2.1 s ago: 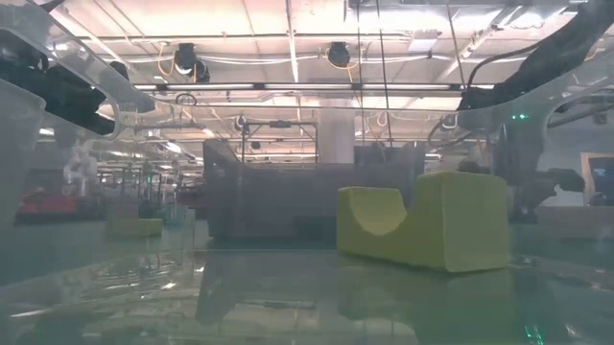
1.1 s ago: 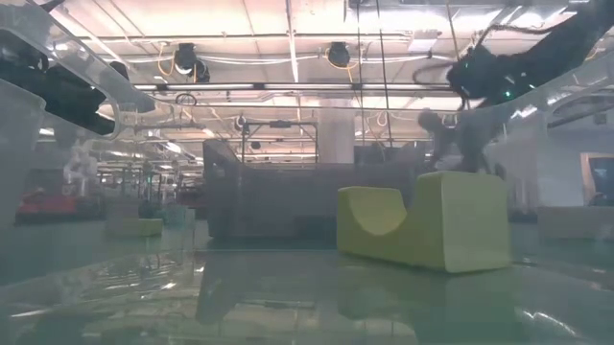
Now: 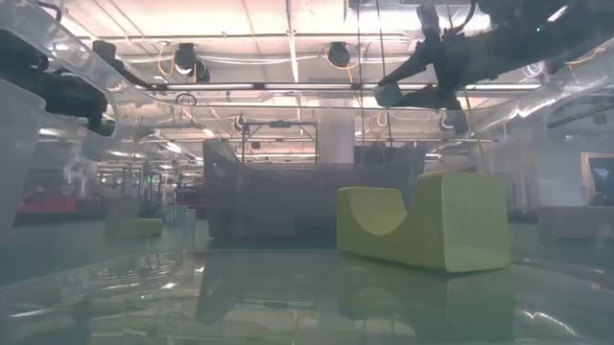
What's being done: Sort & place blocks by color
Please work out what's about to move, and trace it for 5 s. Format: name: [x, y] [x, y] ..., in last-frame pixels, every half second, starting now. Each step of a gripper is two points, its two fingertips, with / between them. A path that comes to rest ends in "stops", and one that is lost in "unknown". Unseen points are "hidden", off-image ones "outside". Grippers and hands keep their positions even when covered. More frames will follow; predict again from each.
green block: [389, 95] [392, 62] [360, 11] hidden hidden hidden hidden hidden hidden hidden hidden
robot's left gripper: [154, 128]/[160, 89] [162, 67]/[146, 21] [165, 87]/[155, 42] [164, 55]/[144, 4] [199, 28]/outside [254, 8]/outside outside outside outside outside [205, 2]/outside
robot's right gripper: [381, 84]/[386, 98] [385, 49]/[389, 65] outside/[356, 16] outside/[304, 1] outside outside outside outside outside outside/[297, 15] [308, 14]/[318, 56]

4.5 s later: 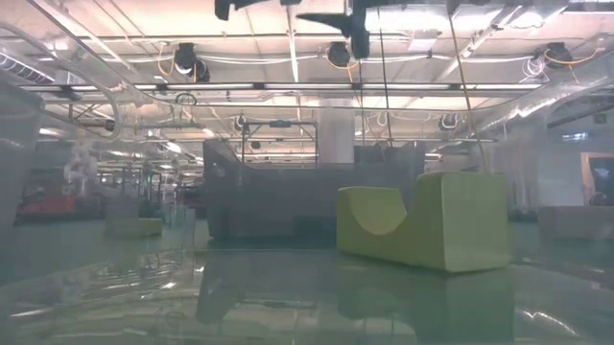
gray-brown block: [122, 215] [122, 215] [122, 215] [122, 215] [122, 215] [122, 215] [122, 215] [122, 215] [122, 215] [124, 210] [183, 127]
robot's left gripper: outside [205, 2]/outside outside outside outside outside [158, 89]/[159, 66] [148, 154]/[130, 153] [135, 200]/[105, 201] [137, 223]/[121, 226] [152, 193]/[147, 195]
robot's right gripper: outside/[297, 15] [308, 14]/[318, 56] [315, 34]/[325, 77] [321, 13]/[330, 65] outside outside outside outside/[359, 28] [349, 3]/[358, 43] [349, 11]/[358, 49] [348, 12]/[357, 48]

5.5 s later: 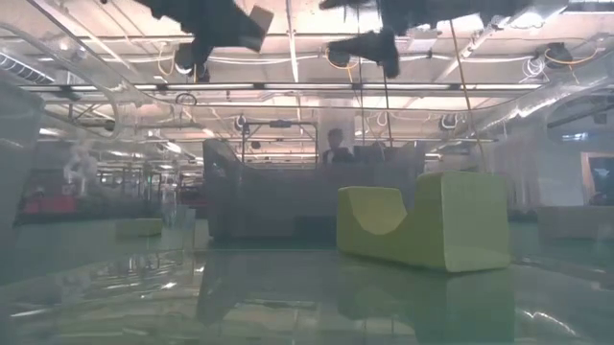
gray-brown block: [256, 28] [323, 14] [328, 16] [305, 11] [309, 37] hidden hidden hidden hidden hidden hidden
robot's left gripper: [261, 42]/[262, 36] [296, 29]/[297, 23] [307, 20]/[308, 13] [307, 17]/[309, 4] [298, 49]/[307, 26] [250, 123]/[264, 106] [175, 160]/[191, 148] [173, 156]/[193, 149] [147, 177]/[169, 180] [147, 202]/[170, 201] [155, 215]/[179, 212]
robot's right gripper: [320, 6]/[328, 43] outside/[304, 28] outside/[303, 24] outside/[301, 5] [308, 24]/[309, 29] [324, 92]/[326, 94] [320, 152]/[322, 154] [311, 154]/[324, 165] [298, 138]/[314, 159] stops

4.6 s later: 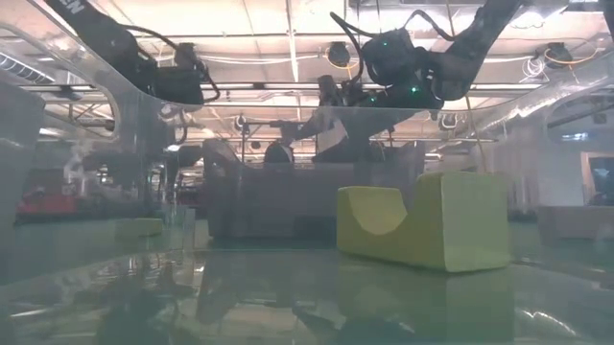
blue block: [174, 216] [174, 216] [174, 216] [173, 214] [177, 186] [225, 86] [248, 57] [271, 28] [279, 29] [308, 35] [341, 82]
robot's left gripper: [147, 203]/[170, 202] [155, 217]/[178, 214] [151, 219]/[175, 218] [158, 218]/[172, 218] [174, 188]/[187, 183] [223, 81]/[229, 63] [260, 33]/[263, 8] [279, 37]/[282, 12] [280, 50]/[284, 8] [279, 81]/[288, 32] [277, 95]/[286, 60]
robot's right gripper: [299, 138]/[314, 159] [298, 138]/[314, 158] [298, 138]/[314, 158] [299, 139]/[314, 159] [284, 109]/[293, 136] [271, 46]/[274, 74] [266, 17]/[266, 42] [266, 3]/[264, 26] [265, 10]/[265, 19] [282, 24]/[281, 33] [318, 78]/[318, 85]

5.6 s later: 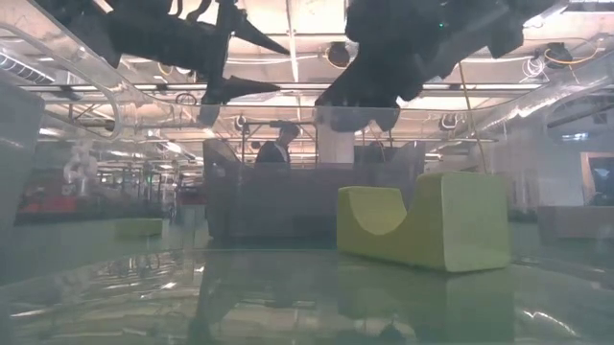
yellow rectangular block: [139, 227] [139, 227] [139, 227] [139, 227] [139, 227] [139, 227] [159, 180] [204, 82] [249, 2] [266, 1] hidden
robot's left gripper: [280, 85]/[288, 52] [278, 83]/[285, 46] [204, 134]/[201, 97] [149, 185]/[121, 181] [162, 193]/[141, 196] [147, 235]/[126, 243] [151, 207]/[151, 203] [230, 61]/[236, 40] [260, 6]/outside [273, 5]/outside outside
robot's right gripper: [319, 110]/[320, 118] [321, 114]/[323, 125] [320, 112]/[323, 124] [320, 113]/[323, 125] [316, 120]/[320, 130] [316, 121]/[320, 131] [314, 118]/[318, 128] [286, 42]/[289, 56] outside/[288, 9] outside/[280, 5] outside/[282, 2]

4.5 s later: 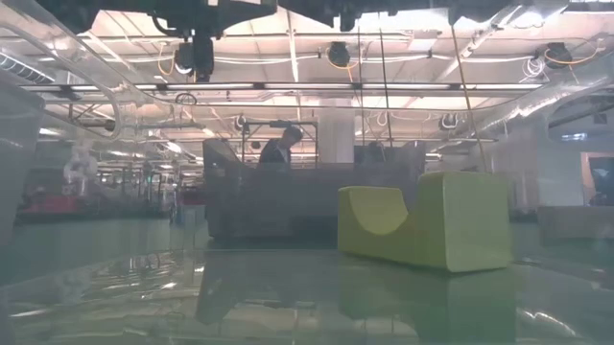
yellow rectangular block: [266, 1] hidden hidden [306, 2] hidden hidden hidden [282, 65] [175, 183] [141, 223] [141, 223]
yellow arch block: [423, 222] [423, 222] [423, 222] [423, 222] [423, 222] [423, 222] [422, 219] [414, 217] [401, 219] stops
clear plastic bin: [312, 196] [312, 196] [312, 196] [312, 196] [312, 196] [312, 196] [313, 181] [319, 168] [328, 178] stops
robot's left gripper: [273, 5]/outside outside outside [283, 27]/outside [266, 94]/[283, 56] [264, 99]/[277, 73] [264, 97]/[275, 74] [263, 98]/[275, 74] stops
robot's right gripper: outside/[280, 5] outside/[282, 1] outside/[280, 4] [283, 10]/[288, 25] outside outside outside outside outside outside outside

